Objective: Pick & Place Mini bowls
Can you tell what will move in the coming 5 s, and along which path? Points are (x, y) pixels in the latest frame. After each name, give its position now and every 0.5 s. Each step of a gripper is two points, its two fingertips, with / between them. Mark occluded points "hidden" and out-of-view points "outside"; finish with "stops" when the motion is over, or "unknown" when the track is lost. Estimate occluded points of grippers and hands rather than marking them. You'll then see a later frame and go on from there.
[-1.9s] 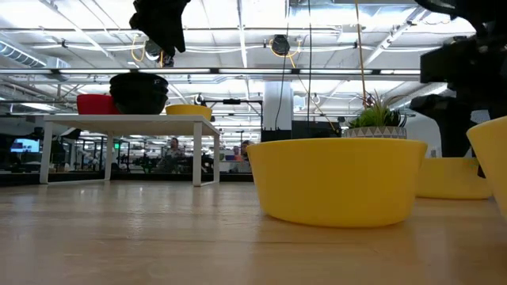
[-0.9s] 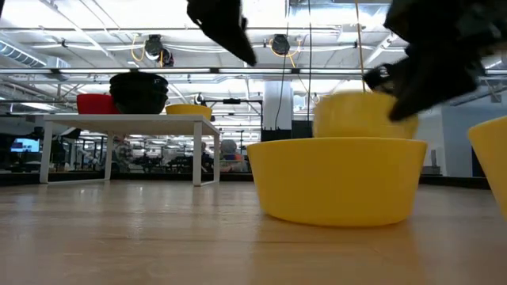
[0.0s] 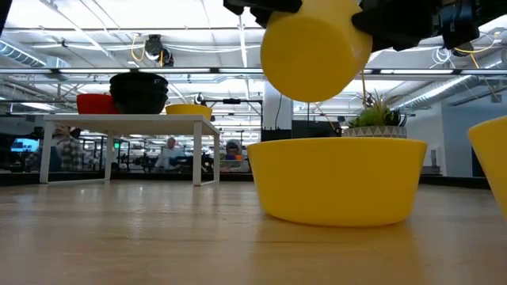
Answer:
yellow mini bowl: (316, 46) (306, 38) (301, 50) (263, 77) (228, 91) (195, 100) (192, 105) (188, 111) stops
robot's left gripper: (310, 19)/(296, 5) outside (297, 18)/(297, 17) (282, 83)/(283, 83) (231, 84)/(231, 84) (210, 104)/(211, 104) (204, 105)/(208, 106) (199, 84)/(210, 85) (224, 61)/(233, 47) (240, 114)/(252, 100) (261, 172)/(279, 160)
robot's right gripper: (342, 17)/(342, 17) (347, 8)/(330, 15) (380, 12)/(358, 25) outside/(367, 5) (391, 5)/(370, 19) (392, 9)/(371, 21) (393, 11)/(371, 23) (391, 5)/(370, 17) (390, 76)/(367, 84) (411, 91)/(384, 99) (411, 90)/(385, 100)

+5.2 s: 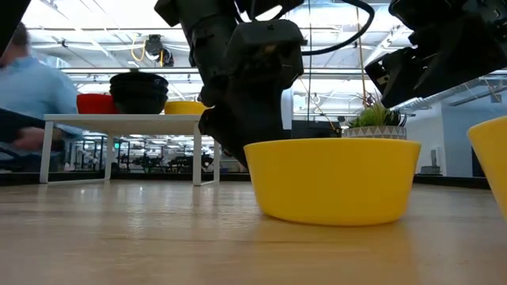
yellow mini bowl: (332, 181) (282, 156) (261, 79) (218, 80) (198, 91) (189, 99) (188, 105) stops
yellow mini bowl: (495, 165) (495, 165) (495, 165) (495, 165) (495, 165) (495, 165) (495, 165) (495, 165) (495, 164) (495, 161) (480, 150)
robot's left gripper: (263, 173)/(282, 161) (266, 191)/(268, 190) (265, 84)/(265, 84) (203, 84)/(204, 83) (183, 96)/(184, 96) (177, 99)/(179, 98) (171, 93)/(180, 92) (198, 64)/(207, 57) (215, 39)/(223, 27) (215, 17)/(223, 2) (216, 7)/outside
robot's right gripper: (411, 90)/(385, 100) (413, 93)/(387, 103) (412, 93)/(387, 102) (414, 95)/(386, 102) (404, 100)/(378, 103) (391, 104)/(368, 106) (391, 103)/(368, 107) (417, 88)/(390, 98) outside/(452, 89) outside/(487, 203) (497, 177)/(492, 178)

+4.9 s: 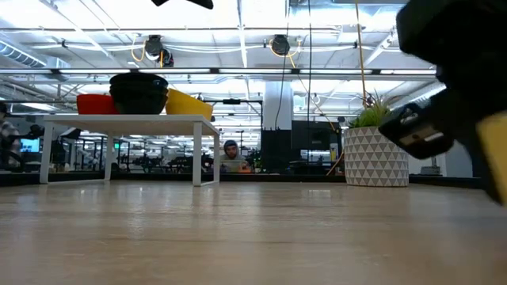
yellow mini bowl: (501, 155) (396, 131) (292, 108) (267, 97) (260, 94) (252, 94) (230, 90) (200, 83) (181, 85) (187, 91) (191, 99)
robot's left gripper: (216, 7)/outside (215, 6)/outside (234, 58)/(240, 54) (244, 77)/(250, 80) (249, 81)/(250, 81) (250, 86)/(250, 86) (224, 63)/(225, 64) (178, 67)/(178, 67) (170, 82)/(171, 82) (179, 87)/(180, 87) (181, 97)/(183, 97)
robot's right gripper: outside/(504, 200) (332, 104)/(331, 104) (277, 99)/(277, 99) (272, 86)/(272, 86) (268, 75)/(268, 75) (280, 68)/(283, 67) (333, 34)/(328, 43) (347, 65)/(342, 71) (347, 67)/(341, 72) (342, 60)/(337, 66) (342, 60)/(338, 66)

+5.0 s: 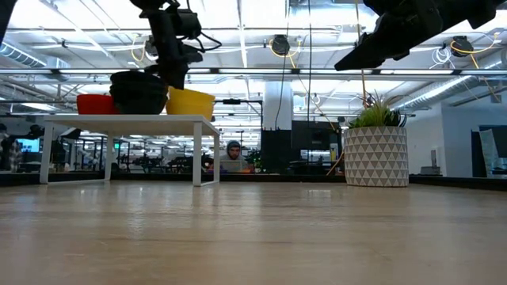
robot's left gripper: (181, 97)/(183, 97) (175, 96)/(181, 96) (160, 39)/(167, 36) outside (84, 17)/(91, 9) (153, 41)/(155, 30) (165, 50)/(163, 39) (158, 62)/(154, 51) (151, 89)/(147, 81) (146, 103)/(143, 95) (146, 102)/(143, 95)
robot's right gripper: (342, 60)/(338, 66) (342, 60)/(338, 66) (363, 24)/(357, 32) (379, 37)/(372, 47) (383, 46)/(376, 56) (384, 58)/(378, 68) (385, 68)/(378, 77) (378, 78)/(376, 85) (379, 93)/(378, 98) stops

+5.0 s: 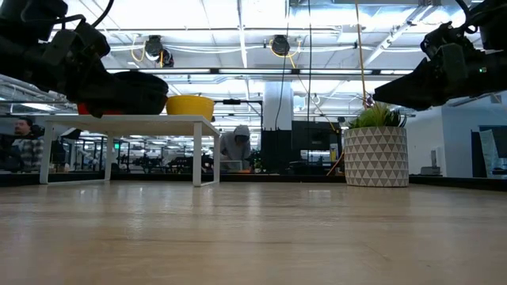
robot's left gripper: (146, 102)/(143, 95) (143, 70)/(140, 60) (131, 38)/(127, 25) (126, 33)/(122, 19) stops
robot's right gripper: (379, 95)/(378, 100) (382, 91)/(381, 97) (389, 69)/(388, 78) (391, 63)/(390, 72) stops

